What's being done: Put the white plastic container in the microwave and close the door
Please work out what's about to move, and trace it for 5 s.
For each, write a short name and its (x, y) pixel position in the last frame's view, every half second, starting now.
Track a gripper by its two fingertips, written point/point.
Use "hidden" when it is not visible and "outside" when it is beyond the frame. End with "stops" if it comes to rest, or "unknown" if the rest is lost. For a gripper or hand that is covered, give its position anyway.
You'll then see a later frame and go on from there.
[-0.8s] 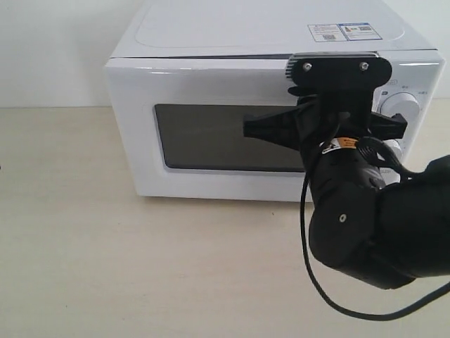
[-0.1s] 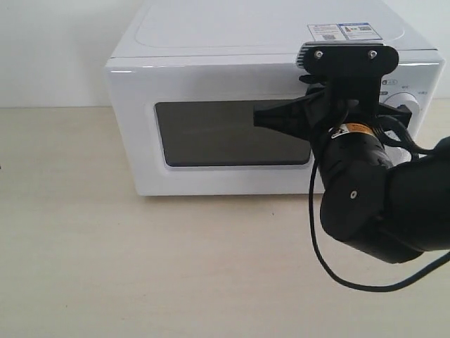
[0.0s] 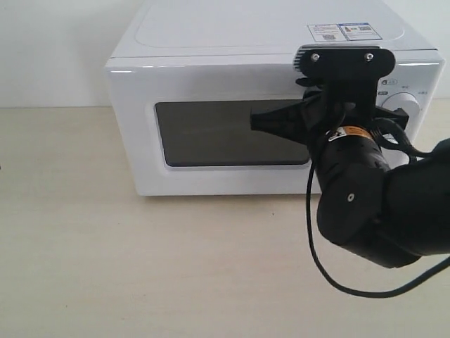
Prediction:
robot's right gripper: (310, 88)/(311, 88) (305, 84)/(305, 84) (364, 79)/(364, 79) (365, 79)/(366, 79) stops

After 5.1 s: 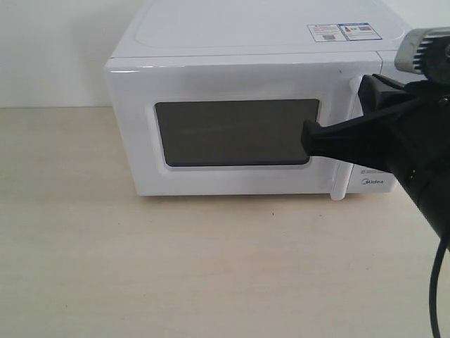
robot's right gripper: (368, 78)/(368, 78) (430, 42)/(430, 42) outside outside outside outside outside outside outside stops

